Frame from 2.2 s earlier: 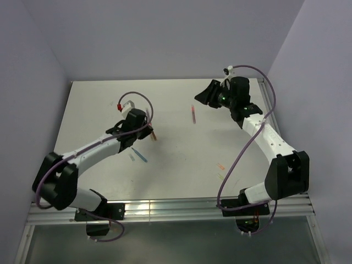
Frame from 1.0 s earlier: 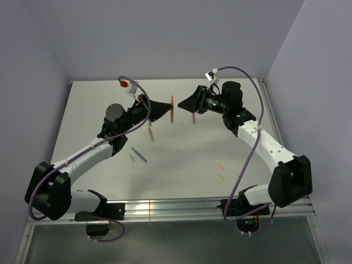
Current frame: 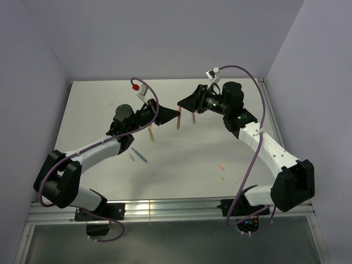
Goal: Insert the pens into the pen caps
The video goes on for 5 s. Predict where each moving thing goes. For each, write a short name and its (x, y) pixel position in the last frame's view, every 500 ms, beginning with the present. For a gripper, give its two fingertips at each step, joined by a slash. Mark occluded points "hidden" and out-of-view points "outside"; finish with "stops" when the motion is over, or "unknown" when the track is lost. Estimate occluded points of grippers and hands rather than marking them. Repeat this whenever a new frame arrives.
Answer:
orange pen: (179, 116) (180, 115) (181, 115) (181, 115) (181, 110) (181, 110) (182, 110) (173, 120) (165, 125) stops
robot's left gripper: (179, 112)/(179, 112) (180, 112)/(180, 112) (181, 112)/(181, 112) (181, 112)/(182, 112) (184, 116)/(186, 117) (185, 117)/(186, 117) (187, 116)/(187, 116) (178, 127)/(178, 127) (169, 130)/(170, 130) stops
robot's right gripper: (178, 103)/(181, 103) (178, 105)/(179, 105) (179, 105)/(179, 105) (180, 104)/(180, 104) (180, 98)/(181, 98) (180, 98)/(181, 98) (180, 99)/(181, 99) (198, 97)/(206, 99) (218, 154)/(225, 157) (219, 160)/(226, 163) (219, 161)/(226, 165)

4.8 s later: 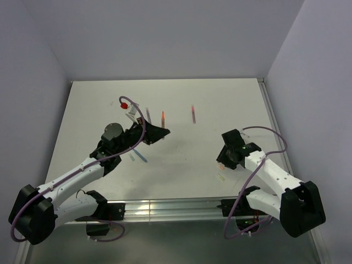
orange pen: (163, 125) (163, 125) (163, 126) (163, 126) (164, 127) (164, 128) (164, 128) (164, 128) (166, 134) (168, 142) (172, 149)
orange pen cap: (221, 167) (221, 167) (220, 168) (219, 169) (218, 170) (218, 170) (217, 171) (216, 173) (210, 167) (202, 159) (196, 147)
yellow pen cap: (221, 177) (221, 177) (221, 177) (221, 177) (221, 177) (221, 177) (219, 179) (217, 181) (214, 186) (211, 191) (208, 195)
robot's left gripper: (168, 130)/(169, 130) (168, 131)/(169, 131) (169, 131)/(169, 131) (169, 131)/(169, 131) (169, 131)/(169, 131) (169, 132)/(169, 133) (169, 133)/(169, 133) (169, 133)/(169, 133) (169, 134)/(169, 134) (171, 137)/(171, 137) (176, 154)/(176, 155)
robot's right gripper: (219, 161)/(226, 165) (218, 162)/(224, 166) (216, 162)/(222, 165) (215, 165)/(221, 168) (214, 166)/(221, 169) (213, 166)/(220, 168) (213, 168)/(220, 170) (215, 169)/(218, 170) (212, 167)/(214, 167) (204, 159)/(205, 159) (195, 142)/(197, 143)

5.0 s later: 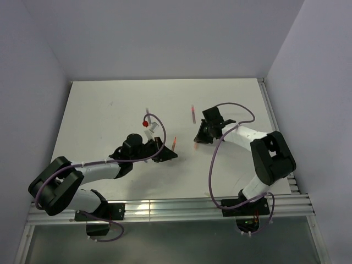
orange pen: (173, 149) (180, 137) (184, 129) stops
orange pen cap: (196, 145) (195, 123) (194, 109) (191, 110) (189, 111) stops
robot's left gripper: (176, 155)/(176, 155) (184, 142)/(184, 142) (186, 136)/(187, 137) stops
robot's right gripper: (196, 141)/(197, 141) (194, 118)/(195, 119) (195, 102)/(196, 102) (192, 103)/(193, 103) (188, 105)/(189, 105) stops

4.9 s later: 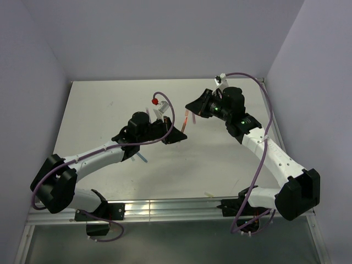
orange pen: (183, 130) (183, 129) (183, 129) (182, 128) (179, 124) (174, 123) (172, 121) (173, 113) (174, 105) (178, 107) (180, 109)
orange pen cap: (186, 112) (187, 112) (186, 112) (185, 113) (181, 113) (176, 113) (173, 111) (174, 102) (174, 94) (179, 94) hidden
robot's left gripper: (186, 136)/(186, 136) (185, 135)/(186, 136) (185, 135)/(186, 135) (185, 134)/(185, 134) (182, 129)/(183, 129) (177, 127)/(178, 127) (175, 124)/(175, 124) (176, 117)/(177, 117) (178, 109)/(179, 109) (183, 111)/(184, 112) (186, 114)/(186, 115)
robot's right gripper: (187, 106)/(188, 106) (187, 106)/(188, 106) (186, 106)/(188, 106) (185, 107)/(186, 107) (181, 108)/(182, 108) (175, 108)/(176, 108) (173, 107)/(174, 107) (174, 98)/(175, 98) (172, 90)/(176, 90) (177, 86)/(189, 84) (173, 86)/(184, 84)

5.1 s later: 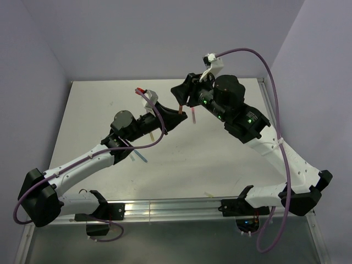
orange pen: (180, 109) (180, 109) (181, 108) (180, 107) (179, 110) (178, 112) (176, 111) (175, 113) (175, 114) (175, 117) (177, 125)
orange pen cap: hidden hidden hidden hidden hidden hidden hidden hidden hidden (175, 107) (176, 115)
robot's left gripper: (186, 114)/(186, 114) (185, 113)/(186, 114) (185, 112)/(186, 112) (184, 110)/(184, 110) (182, 114)/(183, 115) (181, 114)/(181, 115) (179, 114)/(180, 115) (179, 118)/(179, 118) (180, 120)/(180, 120) (179, 122)/(181, 123) (179, 123)/(182, 124)
robot's right gripper: (172, 88)/(181, 87) (174, 92)/(177, 91) (176, 91)/(177, 91) (175, 90)/(176, 90) (173, 97)/(174, 97) (172, 99)/(173, 99) (171, 96)/(172, 96) (169, 99)/(170, 99) (169, 100)/(170, 100) (169, 103)/(170, 103) (169, 112)/(170, 112)

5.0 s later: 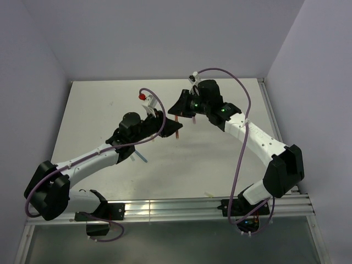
orange pen: (177, 125) (178, 125) (178, 125) (179, 124) (180, 124) (178, 124) (177, 123) (175, 123) (174, 121) (174, 120) (185, 114)
robot's left gripper: (179, 123)/(182, 124) (180, 124)/(184, 125) (182, 127)/(185, 129) (184, 131)/(185, 131) (184, 131)/(184, 131) (181, 128)/(181, 129) (180, 128)/(181, 129) (177, 127)/(178, 128) (176, 126)/(176, 126) (176, 123)/(176, 123) (167, 95)/(172, 99)
robot's right gripper: (169, 112)/(170, 112) (171, 112)/(172, 112) (172, 112)/(173, 112) (173, 109)/(174, 109) (175, 109)/(176, 110) (174, 107)/(175, 107) (172, 108)/(173, 108) (171, 110)/(172, 109) (170, 110)/(172, 110) (172, 106)/(173, 106) (182, 99)/(183, 99)

